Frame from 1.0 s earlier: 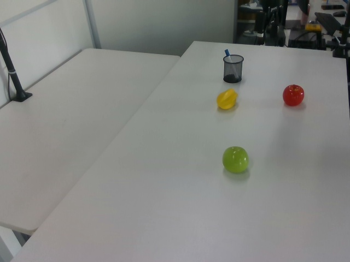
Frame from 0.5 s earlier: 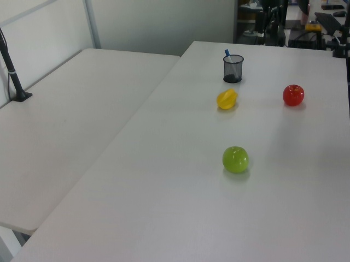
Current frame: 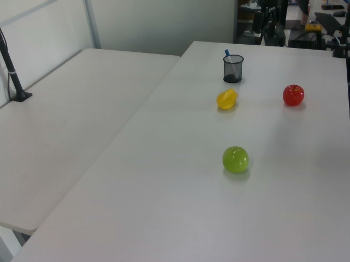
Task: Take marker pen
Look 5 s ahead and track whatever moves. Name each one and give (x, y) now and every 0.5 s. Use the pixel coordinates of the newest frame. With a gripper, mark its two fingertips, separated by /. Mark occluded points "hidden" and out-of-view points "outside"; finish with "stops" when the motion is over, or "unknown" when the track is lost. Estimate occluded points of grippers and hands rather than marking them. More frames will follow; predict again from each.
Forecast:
white marker pen with blue cap: (232, 64) (232, 64) (232, 64) (232, 64) (232, 64) (232, 64) (232, 64) (232, 62) (228, 45) (225, 38) (234, 65)
gripper: (269, 37)/(257, 44) (250, 40)/(237, 46) (238, 44)/(225, 50) (235, 39)/(222, 44) (233, 44)/(221, 48) (230, 48)/(221, 52) (226, 51)/(223, 52) (225, 49)/(223, 50) (224, 27)/(221, 28) (219, 21)/(216, 22) (221, 50)/(218, 51)

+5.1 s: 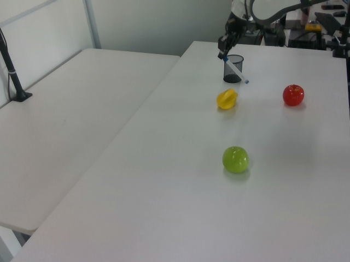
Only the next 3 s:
white marker pen with blue cap: (236, 70) (257, 91) (269, 111) (273, 125) (272, 132) stops
gripper: (223, 56)/(220, 57) (239, 82)/(237, 83) (251, 106)/(249, 108) (253, 122)/(251, 125) (253, 122)/(250, 128) (249, 106)/(242, 116) (265, 61)/(257, 71)

